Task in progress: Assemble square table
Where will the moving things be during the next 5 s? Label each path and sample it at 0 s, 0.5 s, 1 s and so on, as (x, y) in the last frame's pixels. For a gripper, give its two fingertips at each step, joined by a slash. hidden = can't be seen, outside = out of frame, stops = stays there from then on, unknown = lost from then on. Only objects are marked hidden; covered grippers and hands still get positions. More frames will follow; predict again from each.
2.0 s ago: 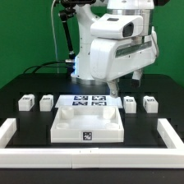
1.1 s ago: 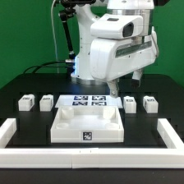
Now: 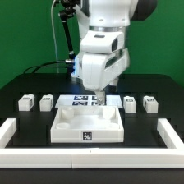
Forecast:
white square tabletop: (87, 124) (87, 124) (87, 124) (87, 124) (87, 124) (87, 124) (87, 124) (108, 129) (123, 136) (127, 136) (130, 137)
gripper: (103, 102)/(112, 93) (98, 105)/(99, 97) (93, 107)/(94, 98) (86, 117)/(87, 108) (87, 116)/(87, 110) (87, 114)/(87, 113) (87, 114)/(87, 113) (108, 117)/(108, 117) (118, 125)/(118, 125) (124, 125)/(123, 124) (124, 128)/(123, 122)

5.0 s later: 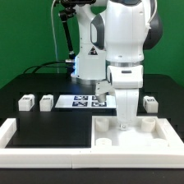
gripper: (124, 128)/(123, 122) (124, 131)/(122, 120) (124, 131)/(122, 120) (132, 109)/(139, 101) (158, 118)/(171, 110) (152, 105)/(172, 101) (151, 100)/(174, 98) (144, 96)/(167, 95) (141, 96)/(163, 95) (139, 96)/(160, 96) (145, 98)/(166, 99)

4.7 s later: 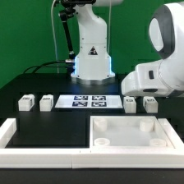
white table leg: (150, 104) (150, 104) (150, 104) (150, 104) (150, 104) (145, 87) (144, 78) (148, 77) (153, 83) (158, 85) (156, 94)
gripper: (140, 98)/(161, 98) (146, 100)/(167, 101) (141, 102)/(162, 104) (147, 103)/(157, 103) (147, 103)/(157, 103) (138, 79)/(149, 79) (143, 78)/(154, 78) (142, 73)/(154, 72) (146, 78)/(159, 78) (153, 77)/(166, 75) (143, 85)/(157, 85)

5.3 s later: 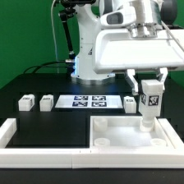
white table leg: (151, 101) (160, 113) (161, 123) (162, 125) (162, 126) (162, 126) (162, 126) (162, 126) (162, 126) (162, 126) (161, 126)
gripper: (142, 94)/(156, 94) (152, 105)/(165, 104) (152, 115)/(166, 113) (154, 117)/(167, 116) (154, 118)/(167, 117) (146, 119)/(174, 116) (145, 119)/(175, 116) (143, 114)/(174, 111) (148, 115)/(178, 110) (150, 116)/(180, 111) (146, 119)/(173, 115)

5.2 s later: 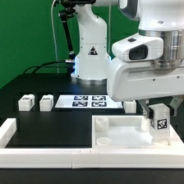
gripper: (151, 118)/(168, 116) (153, 117)/(168, 118) (154, 117)/(167, 120) (155, 116)/(164, 121) (156, 112)/(180, 120) (152, 114)/outside (148, 123)/(179, 117) (154, 121)/(172, 118) (152, 120)/(168, 120) (152, 118)/(164, 122) (155, 118)/(163, 123)

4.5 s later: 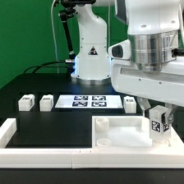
gripper: (152, 118)/(164, 122) (155, 118)/(163, 123) (151, 117)/(167, 125) (146, 117)/(175, 125) (147, 121)/(181, 119) (145, 123)/(178, 119) (154, 120)/(169, 121) (154, 118)/(164, 123) (158, 119)/(163, 125) (157, 116)/(169, 127) (151, 117)/(178, 126)

